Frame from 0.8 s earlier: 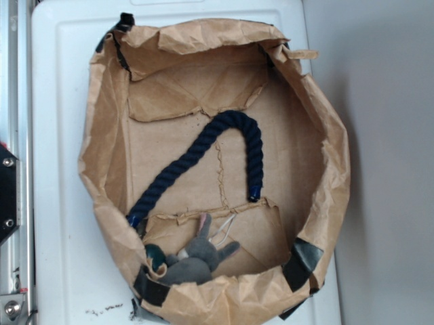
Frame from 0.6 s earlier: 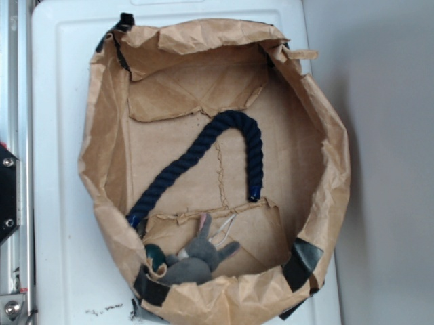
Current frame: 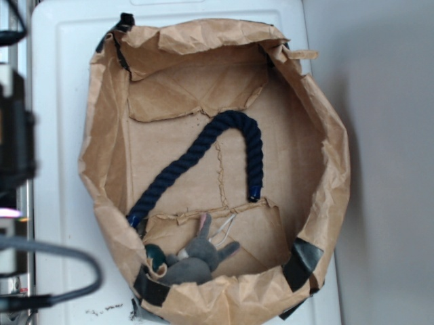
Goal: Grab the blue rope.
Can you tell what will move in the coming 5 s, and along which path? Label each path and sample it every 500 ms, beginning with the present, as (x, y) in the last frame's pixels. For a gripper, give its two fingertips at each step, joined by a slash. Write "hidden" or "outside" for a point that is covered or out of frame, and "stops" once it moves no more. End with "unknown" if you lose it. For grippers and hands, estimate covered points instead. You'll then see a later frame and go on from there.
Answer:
black robot gripper: outside (97, 132)/(165, 132) (127, 132)/(195, 132) (152, 115)/(214, 117) (174, 86)/(226, 92) (180, 98)/(228, 101) (182, 134)/(232, 134) (185, 131)/(232, 127) (186, 108)/(230, 103) (191, 101)/(233, 99) (197, 99)/(240, 98)

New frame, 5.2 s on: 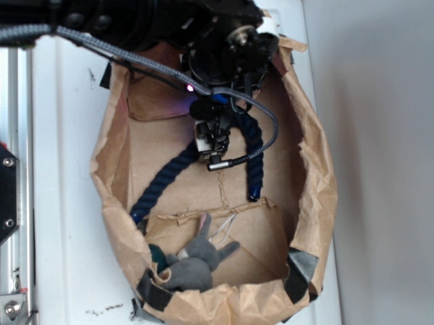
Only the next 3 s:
blue rope: (202, 157) (202, 157) (202, 157) (202, 157) (202, 157) (195, 158) (179, 157)
black robot gripper: (200, 98)/(243, 98) (206, 90)/(250, 89) (207, 102)/(252, 92) (210, 117)/(250, 111) (214, 125)/(237, 118) (204, 127)/(223, 121) (181, 123)/(199, 121)

